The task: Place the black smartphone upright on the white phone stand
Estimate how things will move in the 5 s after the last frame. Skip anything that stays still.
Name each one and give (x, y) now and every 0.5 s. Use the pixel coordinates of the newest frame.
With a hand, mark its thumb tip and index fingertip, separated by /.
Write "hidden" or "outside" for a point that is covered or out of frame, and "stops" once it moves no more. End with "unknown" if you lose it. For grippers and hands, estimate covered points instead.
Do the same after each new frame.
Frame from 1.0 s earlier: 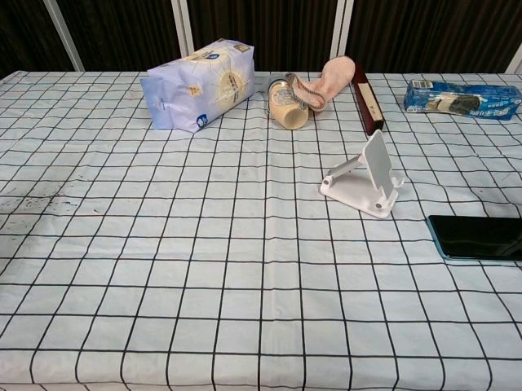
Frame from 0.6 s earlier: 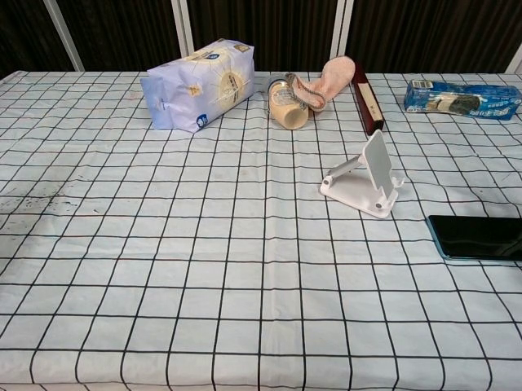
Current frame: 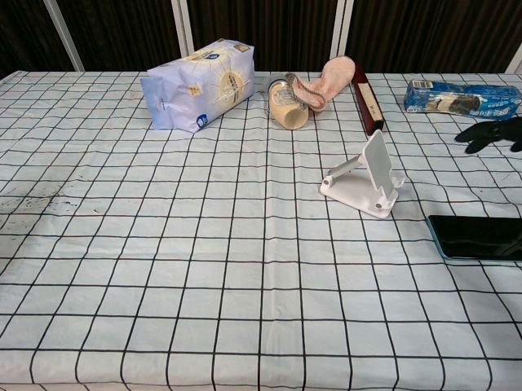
black smartphone: (492, 238) (492, 238) (492, 238) (492, 238) (492, 238) (492, 238) (492, 238) (496, 237) (501, 231) (480, 148) (416, 129)
right robot hand: (520, 212)/(455, 139) (485, 263)/(432, 185) (493, 265)/(449, 201) (501, 265)/(462, 206) (502, 264)/(469, 210) (500, 264)/(469, 212) (499, 264)/(470, 214) (502, 263)/(476, 214) (512, 259)/(484, 208) (471, 169)/(473, 124) (402, 139)/(421, 108)

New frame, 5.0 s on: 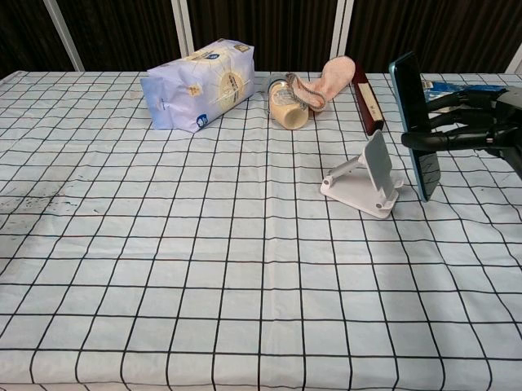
black smartphone: (416, 129) (404, 123) (396, 116) (403, 114) (402, 121) (393, 125) (394, 132) (391, 137) (388, 141) (384, 144) (376, 146)
right robot hand: (402, 139)/(421, 108) (387, 136)/(413, 103) (378, 128)/(405, 98) (387, 125)/(408, 96) (387, 131)/(406, 102) (378, 135)/(397, 106) (379, 142)/(397, 112) (377, 149)/(395, 117) (374, 154)/(392, 121) (370, 157)/(388, 123) (365, 160)/(383, 126)

